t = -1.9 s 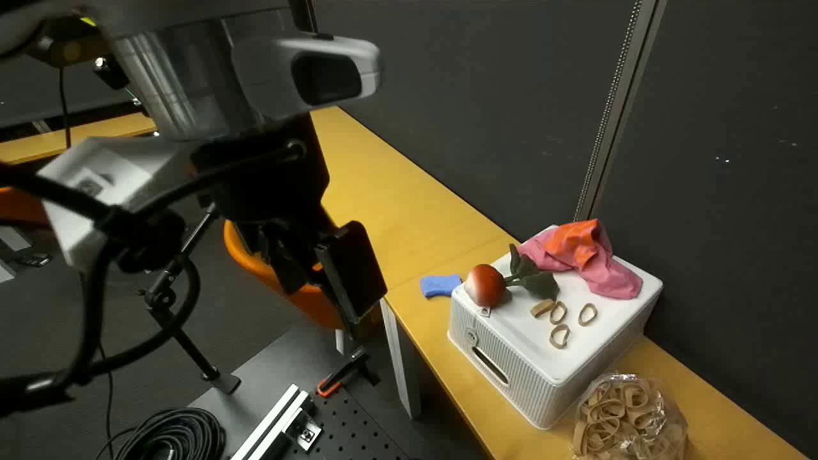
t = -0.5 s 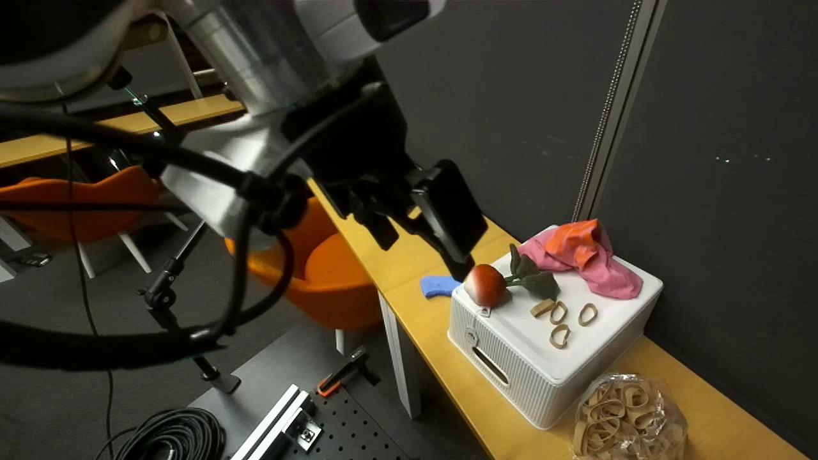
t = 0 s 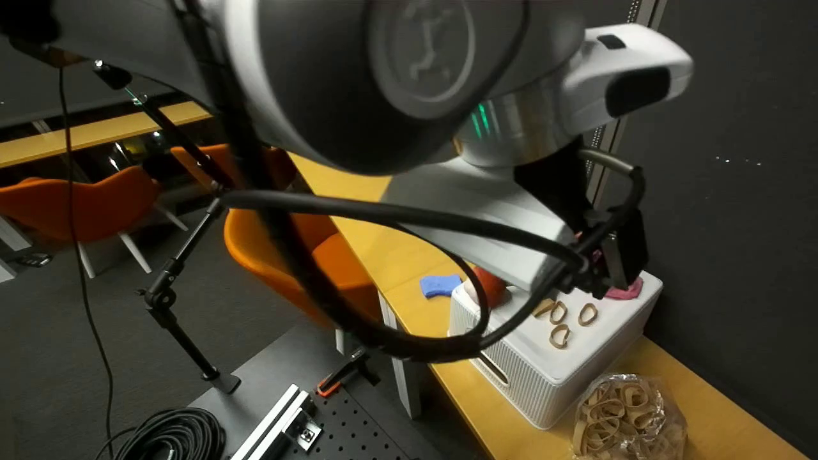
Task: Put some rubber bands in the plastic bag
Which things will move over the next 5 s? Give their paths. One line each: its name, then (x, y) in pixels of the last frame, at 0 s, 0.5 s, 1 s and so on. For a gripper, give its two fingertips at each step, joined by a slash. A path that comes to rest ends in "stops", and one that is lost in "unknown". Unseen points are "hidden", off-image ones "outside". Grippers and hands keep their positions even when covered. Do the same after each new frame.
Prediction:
gripper: (604, 290)/(522, 257) (604, 309)/(538, 282) (597, 316)/(539, 292) (577, 320)/(527, 299) (596, 327)/(546, 305) (599, 337)/(551, 314) (578, 329)/(533, 309) (566, 324)/(540, 313) (562, 321)/(561, 320) (582, 336)/(581, 335) (614, 408)/(612, 406)

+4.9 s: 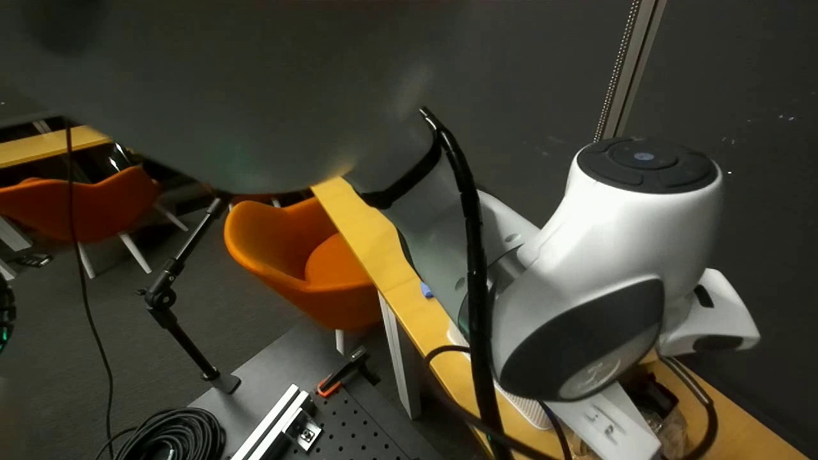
gripper: (606, 396)/(604, 395) (644, 436)/(642, 434) (629, 415)/(626, 413) (630, 393)/(628, 392) (615, 375)/(608, 370) (659, 394)/(616, 365) (642, 342)/(582, 303) (637, 305)/(579, 275) (615, 313)/(564, 290) (603, 317)/(554, 296) (616, 329)/(568, 308)

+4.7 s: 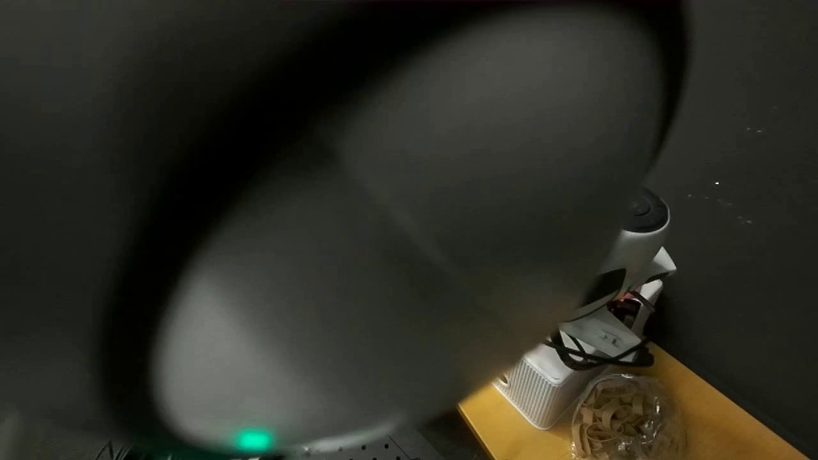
gripper: (608, 323)/(559, 302) (614, 328)/(574, 310) (604, 326)/(592, 320) (602, 326)/(602, 326) (617, 328)/(616, 328) (627, 333)/(626, 333) (616, 331)/(616, 331) (602, 324)/(596, 321) (623, 334)/(588, 318) (635, 342)/(584, 320) (623, 338)/(596, 326)

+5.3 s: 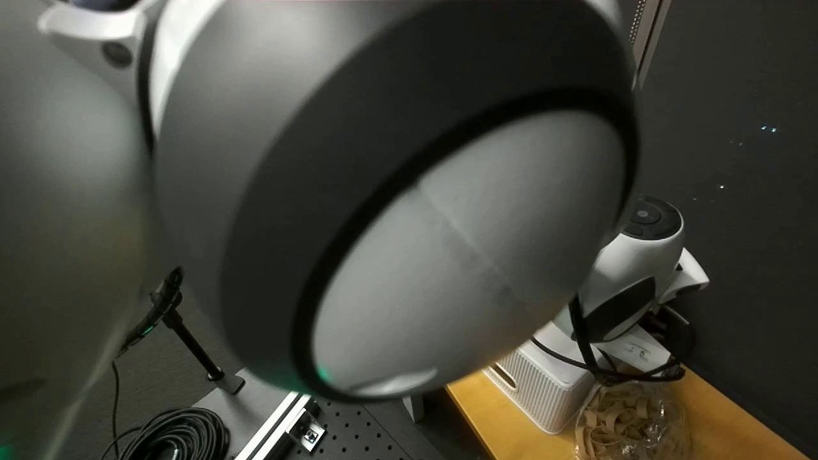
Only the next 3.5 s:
gripper: (621, 331)/(609, 326) (613, 338)/(611, 338) (628, 384)/(626, 383) (630, 438)/(628, 436) (611, 404)/(609, 403) (623, 409)/(621, 408) (645, 424)/(611, 401) (669, 444)/(602, 395)

